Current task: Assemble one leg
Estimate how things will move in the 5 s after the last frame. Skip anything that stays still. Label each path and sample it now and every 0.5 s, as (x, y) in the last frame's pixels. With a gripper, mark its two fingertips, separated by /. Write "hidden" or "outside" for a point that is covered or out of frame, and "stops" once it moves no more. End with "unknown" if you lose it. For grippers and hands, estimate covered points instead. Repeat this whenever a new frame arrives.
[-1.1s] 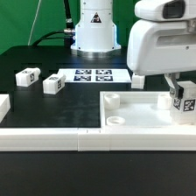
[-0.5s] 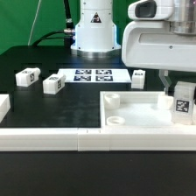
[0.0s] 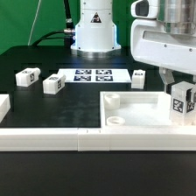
gripper: (175, 94)/(190, 99) (176, 94)/(189, 99) (168, 93)/outside (167, 96)/outside (169, 98)/outside (178, 97)/(194, 95) (176, 96)/(194, 97) (176, 94)/(192, 99) (177, 94)/(190, 99) (167, 93)/outside (165, 96)/outside

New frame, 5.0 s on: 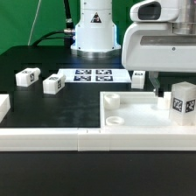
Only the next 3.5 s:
white table leg with tags: (183, 104) (181, 104) (179, 104) (176, 103) (173, 103) (172, 102) (176, 101) (179, 101)
white square tabletop: (145, 112) (143, 112) (140, 112) (138, 111) (137, 109) (136, 107) (139, 109) (141, 110)
gripper: (165, 96)/outside (164, 99)/outside (172, 98)/(192, 94) (173, 97)/(191, 96) (170, 95)/(189, 97) (162, 93)/(179, 98) (156, 91)/(189, 102) (156, 91)/(189, 102)

